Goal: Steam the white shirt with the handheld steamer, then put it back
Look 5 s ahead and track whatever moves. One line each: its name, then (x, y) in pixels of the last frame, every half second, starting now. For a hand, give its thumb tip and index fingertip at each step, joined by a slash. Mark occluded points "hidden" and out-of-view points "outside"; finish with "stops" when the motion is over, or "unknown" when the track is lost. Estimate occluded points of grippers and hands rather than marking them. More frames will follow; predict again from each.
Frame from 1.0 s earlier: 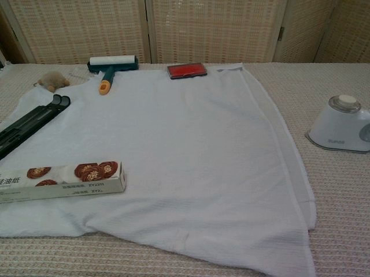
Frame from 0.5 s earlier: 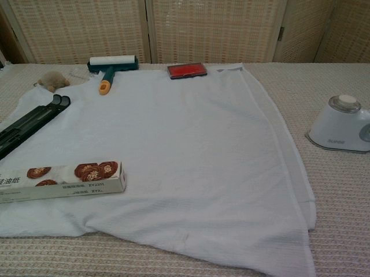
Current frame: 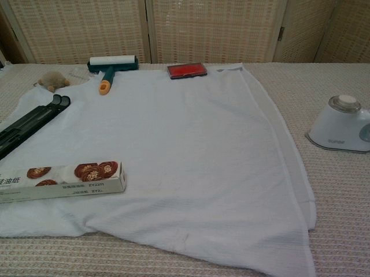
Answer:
white handheld steamer: (357, 128) (357, 128) (357, 128) (356, 127) (353, 124) (341, 98) (297, 77) (245, 92) (240, 109) (255, 98) (232, 95)
left hand: outside outside outside outside outside (1, 68)/(14, 66) (99, 115)/(111, 108) (132, 140)/(145, 119) (140, 154)/(151, 134) (140, 155)/(151, 134) (139, 153)/(150, 131)
right hand: outside outside outside outside outside (361, 101)/(364, 79) (308, 79)/(311, 56) (253, 93)/(255, 74) (249, 110)/(250, 93) (264, 100)/(265, 82) (242, 95)/(242, 78)

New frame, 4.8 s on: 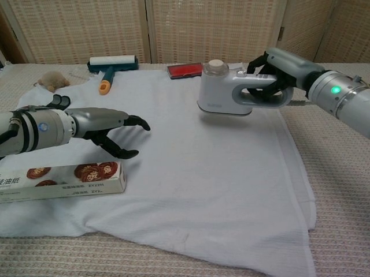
white handheld steamer: (238, 89) (223, 102) (252, 89) (264, 81) (225, 95) (265, 91) (232, 107) (227, 119) (276, 112) (324, 104) (343, 111)
left hand: (138, 152)/(149, 130) (140, 155)/(151, 132) (138, 154)/(150, 131) (137, 153)/(148, 130) (136, 154)/(147, 130) (135, 155)/(146, 132) (132, 154)/(144, 130) (132, 154)/(144, 130) (132, 153)/(144, 129) (129, 129)/(142, 103) (110, 110)/(121, 83)
right hand: (248, 90)/(249, 73) (232, 102)/(232, 86) (262, 89)/(263, 73) (274, 81)/(276, 66) (234, 93)/(235, 78) (275, 90)/(277, 74) (243, 103)/(241, 86) (239, 118)/(236, 100) (287, 109)/(285, 92) (337, 101)/(337, 85) (364, 108)/(353, 80)

